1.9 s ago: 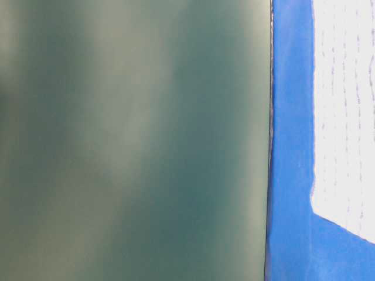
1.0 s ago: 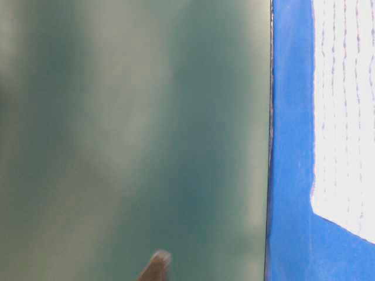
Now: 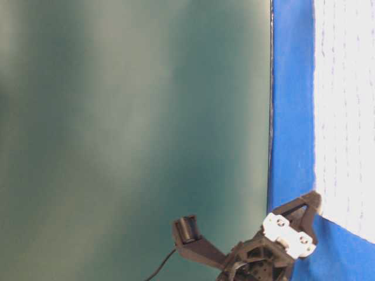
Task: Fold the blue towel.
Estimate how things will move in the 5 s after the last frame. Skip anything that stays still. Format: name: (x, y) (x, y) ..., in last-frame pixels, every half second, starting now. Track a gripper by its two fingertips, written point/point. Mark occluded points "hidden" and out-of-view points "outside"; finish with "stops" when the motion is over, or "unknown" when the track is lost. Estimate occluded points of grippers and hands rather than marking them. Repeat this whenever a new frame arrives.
white towel with blue stripes: (347, 108) (347, 108) (340, 111) (333, 114) (331, 115) (349, 121) (371, 120) (371, 120) (371, 120) (371, 120) (358, 121)
left gripper: (314, 193)/(319, 197) (309, 192)/(313, 196) (286, 191)/(289, 194) (262, 190)/(265, 193) (271, 209)/(276, 214) (316, 236)/(322, 243) (363, 249)/(371, 258) (338, 237)/(360, 248) (321, 230)/(347, 239) (343, 222)/(361, 229) (337, 218)/(348, 224)

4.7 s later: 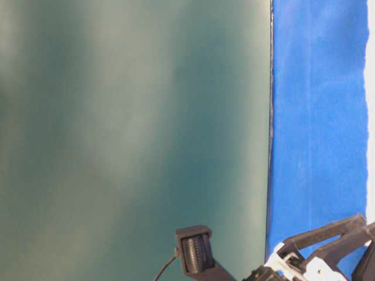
white towel with blue stripes: (371, 120) (350, 122) (328, 124) (307, 126) (306, 100) (305, 74) (300, 46) (293, 21) (308, 8) (320, 20) (325, 47)
left gripper: (362, 218)/(374, 224) (318, 219)/(329, 224) (275, 220)/(283, 225) (231, 221)/(237, 226) (232, 159)/(239, 163) (233, 96)/(242, 101) (231, 31)/(242, 34) outside outside outside outside
right gripper: outside outside outside outside outside outside (211, 47)/(214, 44) (217, 60)/(220, 57) outside outside outside

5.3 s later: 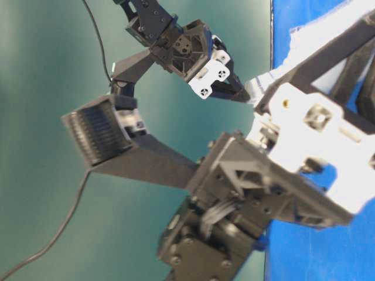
white towel with blue stripes: (328, 64) (336, 71) (339, 74) (339, 74) (339, 74) (339, 74) (339, 74) (339, 74) (339, 74) (333, 75) (327, 77)
left gripper: (374, 13)/(374, 20) (227, 88)/(233, 92) (146, 179)/(157, 184) (151, 211)/(162, 214) (175, 166)/(183, 169) (240, 132)/(246, 134) (294, 102)/(298, 105) (296, 116)/(301, 119) (296, 115)/(301, 118) (283, 118)/(288, 121) (270, 122)/(275, 124)
right gripper: (246, 101)/(249, 98) (207, 74)/(211, 71) (175, 15)/(179, 12) outside outside outside (299, 41)/(303, 37) (299, 42)/(302, 39) (299, 42)/(302, 39) (284, 47)/(287, 44) (269, 51)/(272, 48)

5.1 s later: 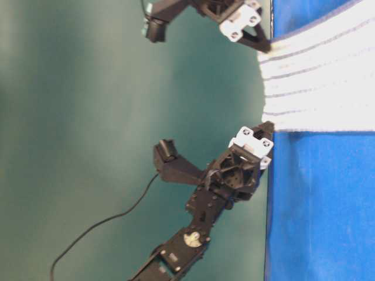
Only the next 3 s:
white towel with blue stripes: (326, 77) (311, 74) (327, 66) (349, 64) (354, 65) stops
left gripper: (268, 122)/(272, 125) (243, 121)/(248, 123) (299, 114)/(305, 118) (362, 116)/(363, 123) (374, 115)/(374, 123) (371, 124)/(374, 130) (261, 180)/(272, 192)
right gripper: (266, 52)/(270, 49) (236, 36)/(240, 33) (271, 1)/(275, 0) outside outside outside outside

